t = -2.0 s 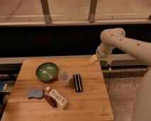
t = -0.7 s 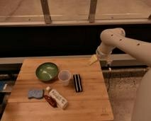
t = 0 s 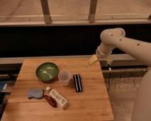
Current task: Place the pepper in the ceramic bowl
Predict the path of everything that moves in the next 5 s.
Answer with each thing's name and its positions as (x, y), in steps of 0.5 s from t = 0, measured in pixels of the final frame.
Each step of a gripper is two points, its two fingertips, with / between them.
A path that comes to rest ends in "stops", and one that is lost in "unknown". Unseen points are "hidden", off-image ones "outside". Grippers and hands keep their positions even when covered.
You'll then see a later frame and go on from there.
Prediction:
robot's right gripper: (89, 65)/(103, 60) (85, 66)/(97, 59) (70, 72)/(82, 63) (70, 72)/(82, 63) (64, 76)/(76, 64) (50, 86)/(61, 70) (41, 93)/(51, 75) (40, 93)/(51, 75) (35, 101)/(46, 83) (32, 109)/(43, 91) (31, 115)/(43, 97)

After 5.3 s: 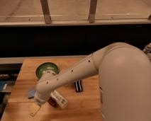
dark red pepper: (50, 101) (50, 101) (50, 101) (50, 101) (50, 101) (50, 101) (46, 106) (45, 107) (43, 111) (39, 115) (40, 115)
white plastic bottle: (57, 98) (58, 98) (58, 97) (59, 97) (60, 96) stops
robot's right gripper: (31, 116)/(43, 98) (32, 117)/(43, 100) (34, 115)/(45, 99) (36, 113)/(47, 98) (39, 111)/(50, 96) (38, 112)/(49, 97) (40, 109)/(45, 101) (42, 105)/(42, 105) (41, 105)/(42, 104) (40, 101)/(41, 100) (38, 103)/(44, 95)

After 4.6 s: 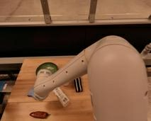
robot's right gripper: (40, 100)/(41, 99) (38, 104)/(44, 95) (38, 104)/(44, 95) (37, 106)/(43, 96) (37, 107)/(42, 97) (37, 109)/(42, 99) (37, 111)/(42, 101) (35, 112)/(40, 102) (37, 119)/(42, 109) outside/(42, 112) (39, 118)/(39, 116)

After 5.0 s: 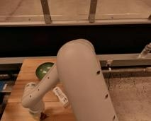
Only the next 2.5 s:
dark red pepper: (38, 116) (40, 112) (44, 98) (46, 88) (47, 79) (47, 72)
robot's right gripper: (39, 118)/(39, 116) (40, 113)/(40, 112) (44, 99)/(45, 98) (46, 91)/(47, 90) (48, 81)/(48, 80) (47, 73)/(48, 72)

